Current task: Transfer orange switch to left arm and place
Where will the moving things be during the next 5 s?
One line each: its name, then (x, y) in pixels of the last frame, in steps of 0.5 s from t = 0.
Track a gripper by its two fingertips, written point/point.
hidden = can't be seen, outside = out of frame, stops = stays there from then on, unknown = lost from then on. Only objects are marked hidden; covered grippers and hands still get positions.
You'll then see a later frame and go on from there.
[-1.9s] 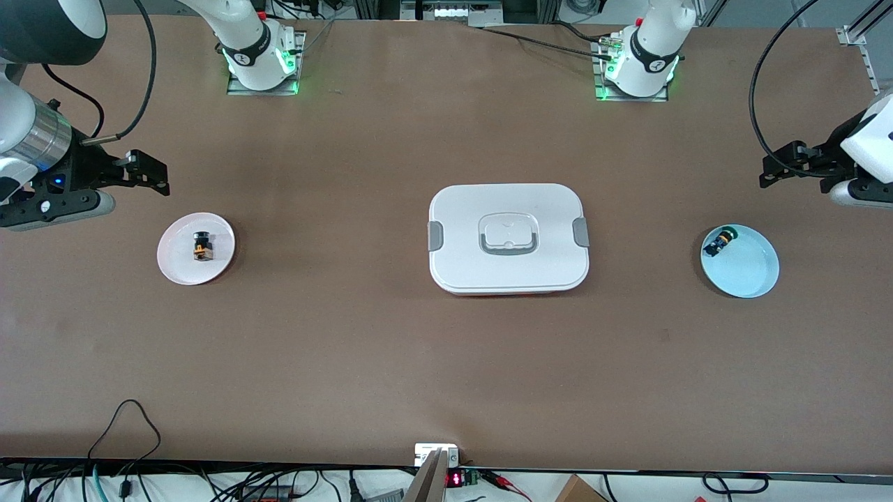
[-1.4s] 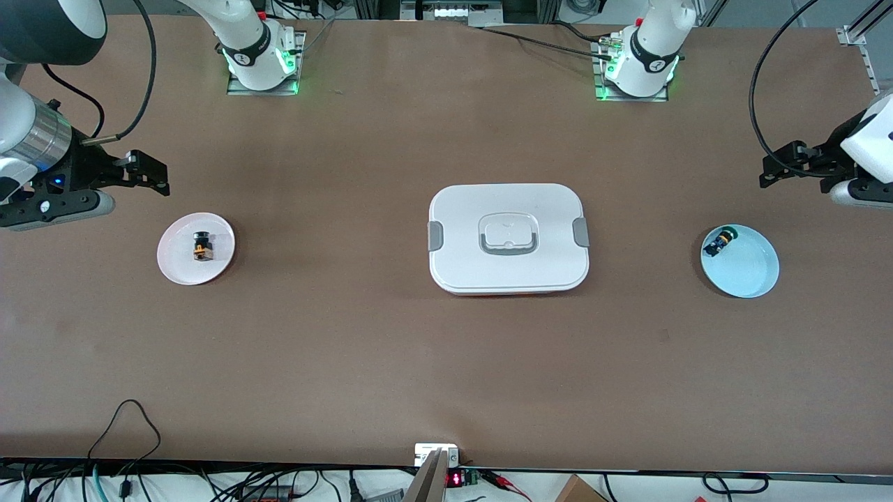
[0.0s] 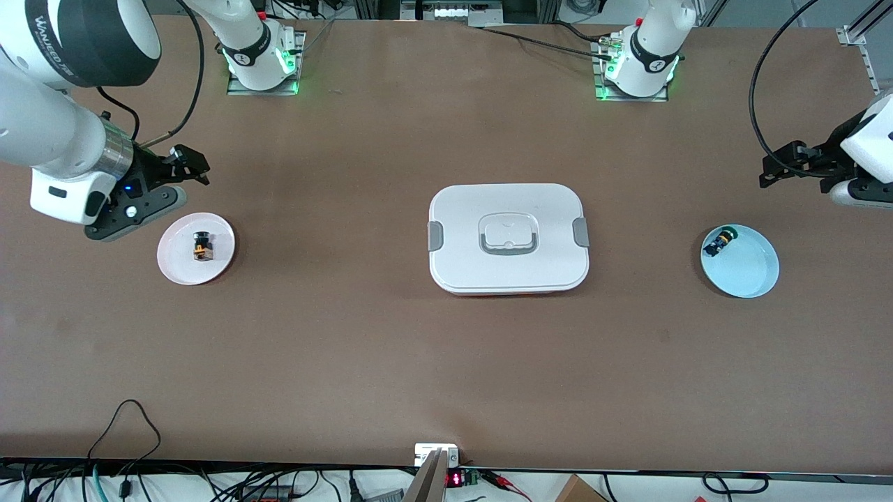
robot's right gripper: (151, 204)/(199, 181) (173, 218)/(206, 183) (177, 240)/(193, 200) (183, 258)/(184, 219) (194, 262)/(189, 227) (201, 260)/(194, 225) (197, 260)/(192, 225) (198, 260)/(193, 226) (201, 261)/(196, 227) stops

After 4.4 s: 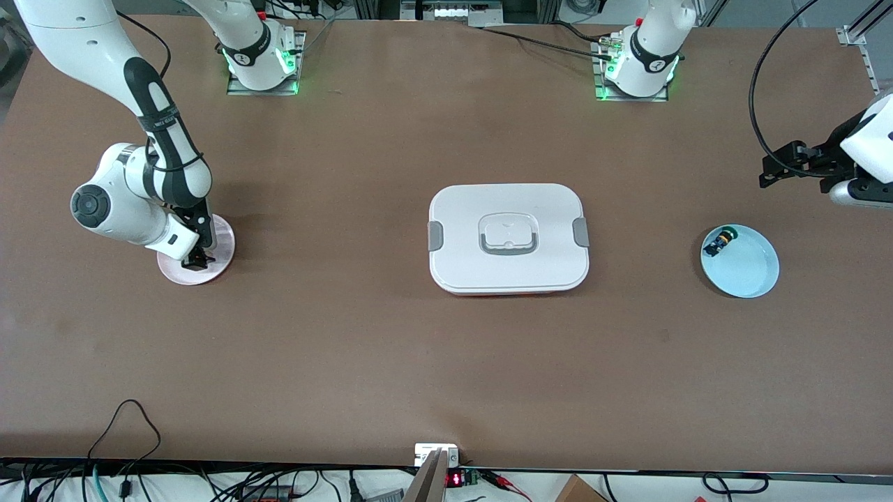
orange and black switch: (202, 245) (202, 245) (202, 245) (202, 247) (202, 248) (202, 249) (201, 251) (201, 258) (241, 248) (298, 229) (367, 209)
robot's left gripper: (763, 182)/(818, 188) (763, 182)/(818, 188) (763, 182)/(818, 188) (763, 182)/(818, 188) (763, 182)/(818, 188) (763, 182)/(818, 188) (763, 182)/(818, 188) (763, 182)/(818, 188) (763, 182)/(818, 188) (763, 182)/(818, 188) (745, 174)/(797, 180)
robot's right gripper: (207, 261)/(202, 229) (207, 262)/(201, 229) (206, 263)/(200, 230) (204, 264)/(198, 232) (202, 261)/(197, 235) (202, 261)/(198, 236) (200, 266)/(195, 241) (198, 271)/(192, 245) (243, 260)/(235, 233) (300, 240)/(292, 211) (374, 218)/(365, 185)

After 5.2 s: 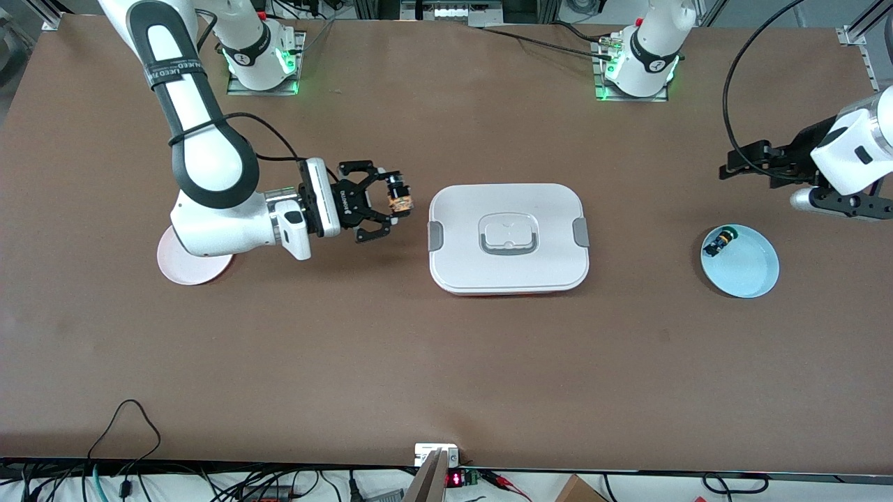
orange and black switch: (399, 199) (466, 188) (526, 171) (533, 170) (533, 172) (533, 173) (533, 173) (535, 173) (543, 173) (575, 184) (636, 210)
robot's left gripper: (722, 174)/(767, 182) (671, 163)/(693, 179) (649, 181)/(637, 190) (582, 166)/(573, 182) (541, 157)/(536, 173) (531, 162)/(530, 172) (531, 164)/(530, 171) (533, 165)/(531, 172) (541, 169)/(540, 176) (571, 179)/(577, 188) (631, 202)/(641, 211)
robot's right gripper: (407, 210)/(398, 175) (474, 201)/(469, 162) (532, 185)/(533, 144) (538, 185)/(541, 144) (538, 186)/(541, 146) (537, 188)/(540, 147) (538, 188)/(541, 147) (536, 191)/(540, 148) (521, 207)/(528, 154) (463, 231)/(462, 176) (358, 218)/(344, 166)

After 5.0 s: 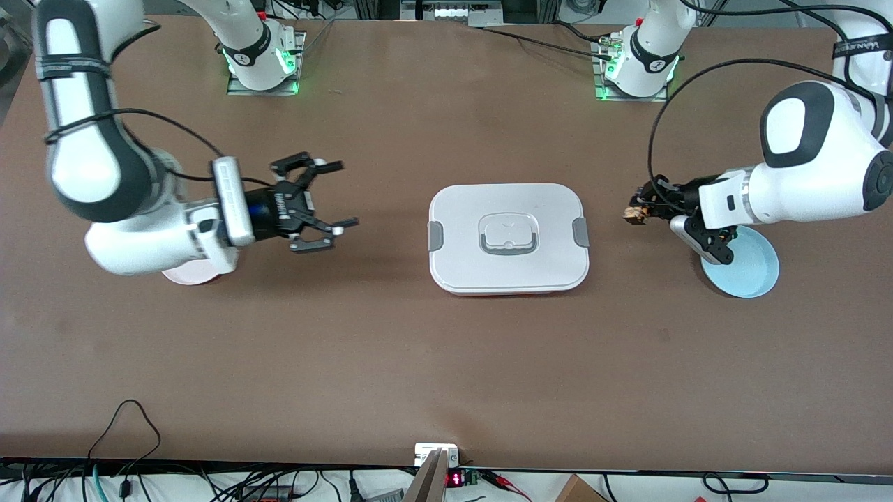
orange and black switch: (636, 211) (691, 234) (732, 258) (743, 273) stops
robot's left gripper: (632, 202)/(642, 211) (699, 220)/(708, 232) (747, 251)/(752, 264) (752, 269)/(754, 283) (745, 266)/(746, 279) (746, 259)/(748, 284) (745, 238)/(750, 276) (737, 208)/(760, 244) (732, 194)/(774, 216) (756, 203)/(808, 209) (761, 177)/(815, 177)
robot's right gripper: (356, 217)/(342, 166) (249, 210)/(234, 160) (203, 218)/(190, 168) (170, 244)/(169, 192) (151, 266)/(169, 217) (88, 248)/(129, 209) (108, 189)/(163, 173) (112, 183)/(165, 175) (100, 188)/(154, 182) (108, 189)/(162, 181) (108, 189)/(162, 181)

